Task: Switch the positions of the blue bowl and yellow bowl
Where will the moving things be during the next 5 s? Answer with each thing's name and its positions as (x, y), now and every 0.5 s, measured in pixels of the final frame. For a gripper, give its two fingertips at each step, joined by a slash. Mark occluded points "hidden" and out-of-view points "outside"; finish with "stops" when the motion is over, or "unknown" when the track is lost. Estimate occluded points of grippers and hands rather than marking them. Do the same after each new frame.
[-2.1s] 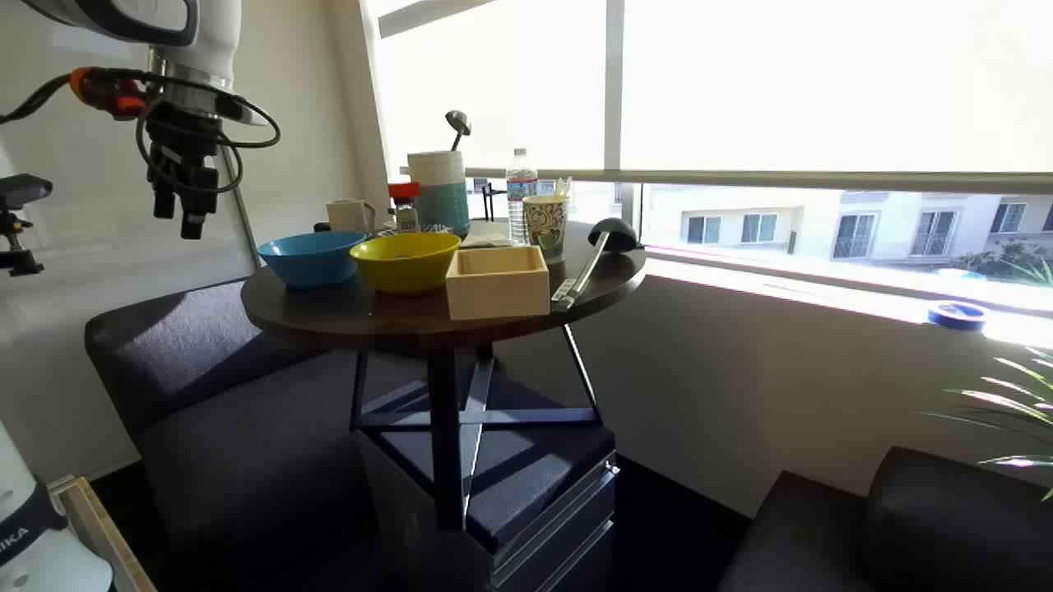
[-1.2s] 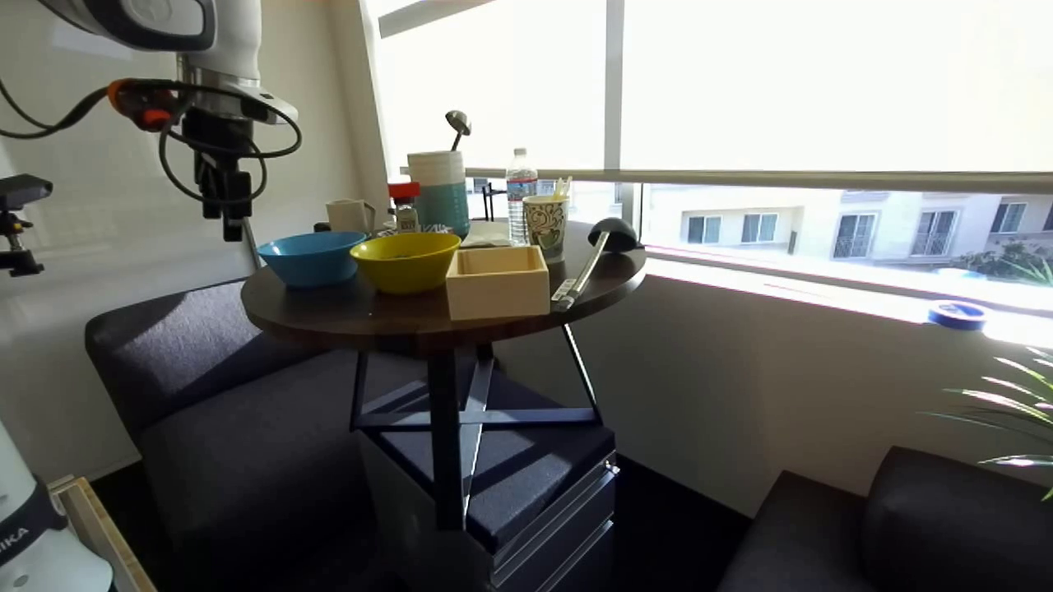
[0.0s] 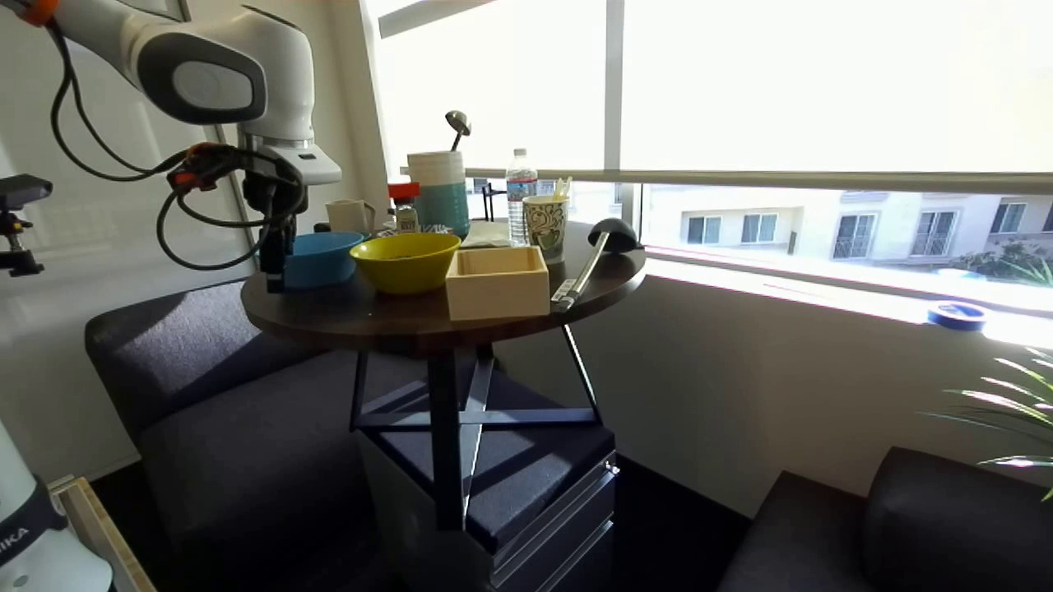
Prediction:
blue bowl: (311, 258) (305, 262) (300, 266) (294, 270) stops
gripper: (277, 291)/(286, 266) (269, 295)/(289, 270) (250, 296)/(279, 273) (248, 305)/(280, 283) (255, 304)/(288, 283) (267, 280)/(295, 265) (311, 248)/(323, 240) (347, 173)/(332, 176) (384, 188)/(351, 183) (398, 231)/(364, 220) (393, 254)/(359, 242)

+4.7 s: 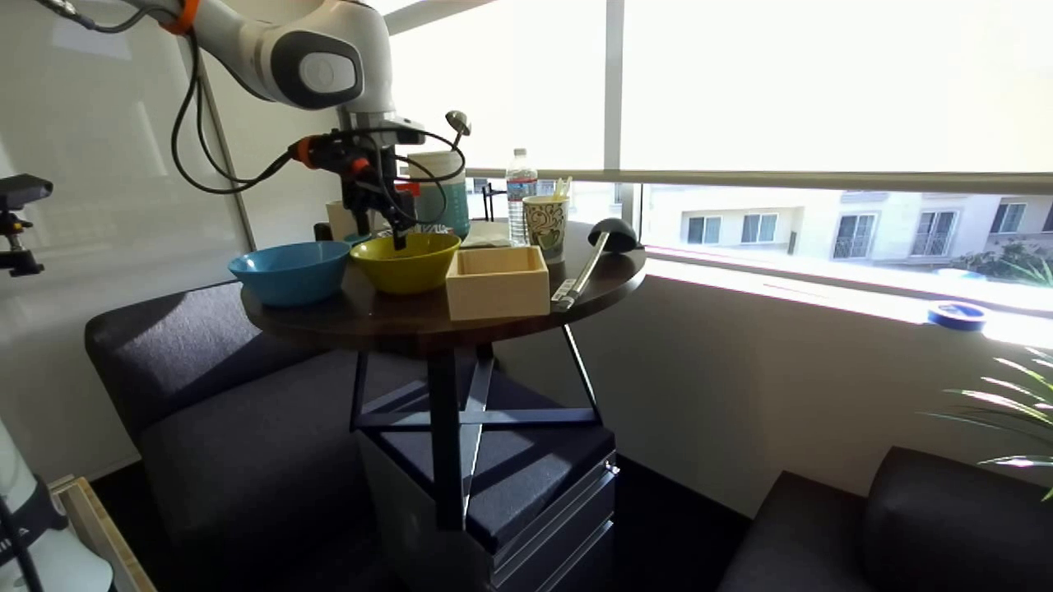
gripper: (399, 248)/(365, 235) (376, 254)/(340, 241) (358, 256)/(320, 242) (360, 251)/(321, 239) (347, 228)/(311, 219) (312, 239)/(285, 229) (300, 254)/(285, 245) (308, 273)/(299, 260) (316, 284)/(307, 269) (320, 291)/(310, 276) (321, 282)/(305, 269)

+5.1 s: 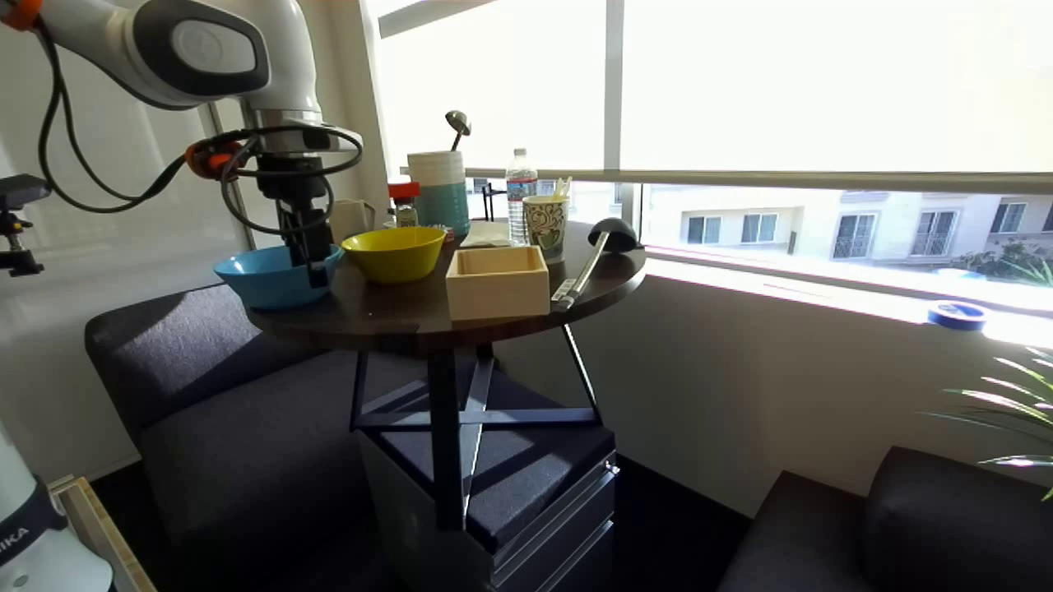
blue bowl: (278, 276) (283, 279) (293, 285) (302, 287) stops
gripper: (319, 285)/(303, 272) (325, 297)/(316, 281) (335, 296)/(336, 280) (342, 298)/(348, 283) (351, 296)/(360, 281) (355, 261)/(365, 258) (368, 182)/(363, 193) (376, 173)/(350, 181) (389, 210)/(350, 209) (369, 238)/(324, 228) (361, 251)/(314, 240)

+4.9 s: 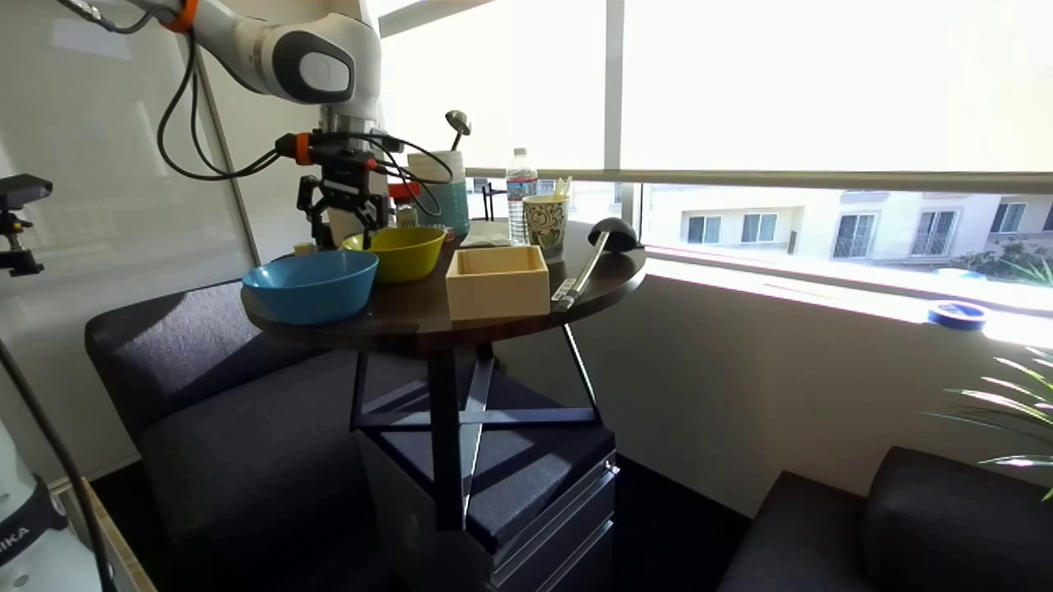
yellow bowl: (393, 255) (379, 254) (365, 253) (349, 254) (334, 255) (319, 257) stops
gripper: (365, 249)/(319, 238) (348, 253)/(300, 242) (327, 255)/(277, 242) (312, 261)/(261, 247) (298, 266)/(247, 251) (280, 263)/(227, 249) (283, 242)/(232, 231) (274, 209)/(230, 199) (296, 219)/(267, 203) (332, 243)/(321, 219) (329, 260)/(332, 231)

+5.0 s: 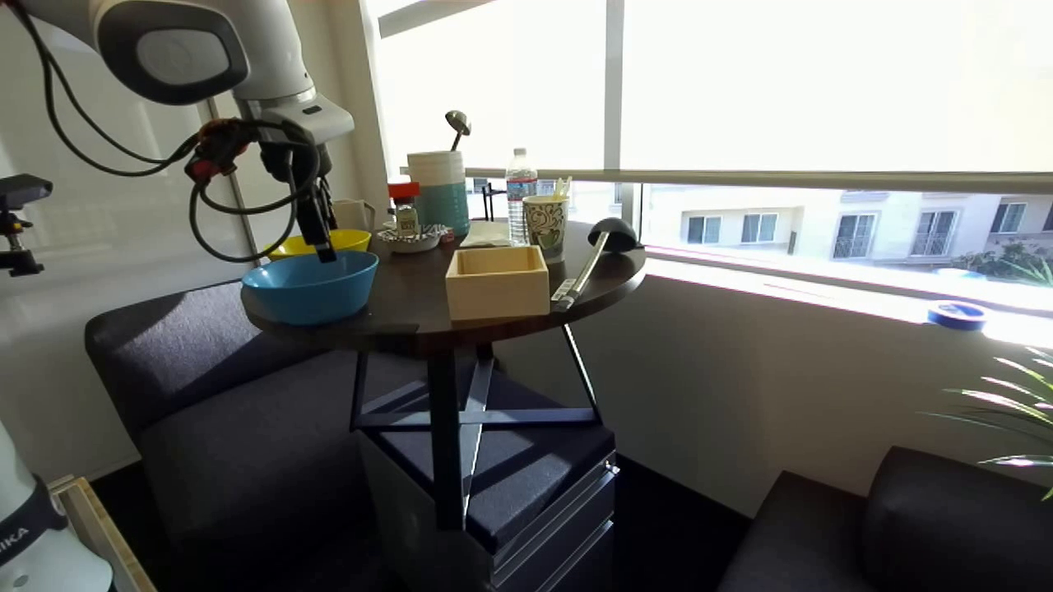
blue bowl: (309, 288) (309, 288) (309, 288) (309, 288) (309, 288) (310, 288) (317, 287) (333, 283) (354, 278) (376, 273) (390, 268)
gripper: (329, 260)/(332, 231) (323, 260)/(330, 231) (316, 269)/(322, 244) (364, 234)/(351, 227) (371, 237)/(352, 232) (379, 255)/(351, 254) (393, 254)/(361, 257) (408, 250)/(375, 255) (430, 240)/(397, 247) (444, 236)/(411, 243) (455, 230)/(421, 236)

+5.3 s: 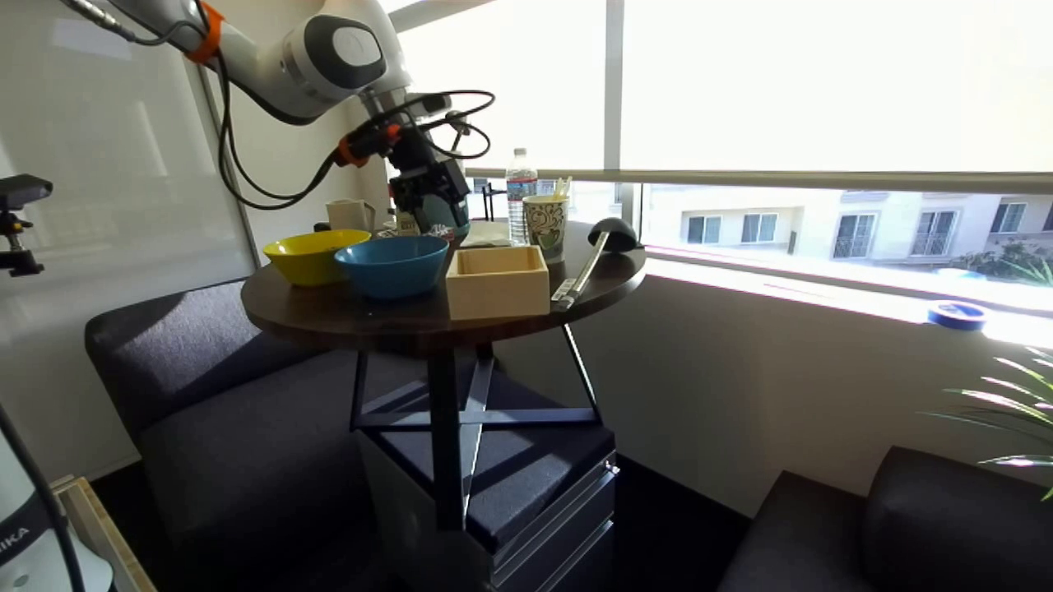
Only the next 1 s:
gripper: (461, 225)/(428, 232) (456, 212)/(424, 219) (392, 209)/(361, 213)

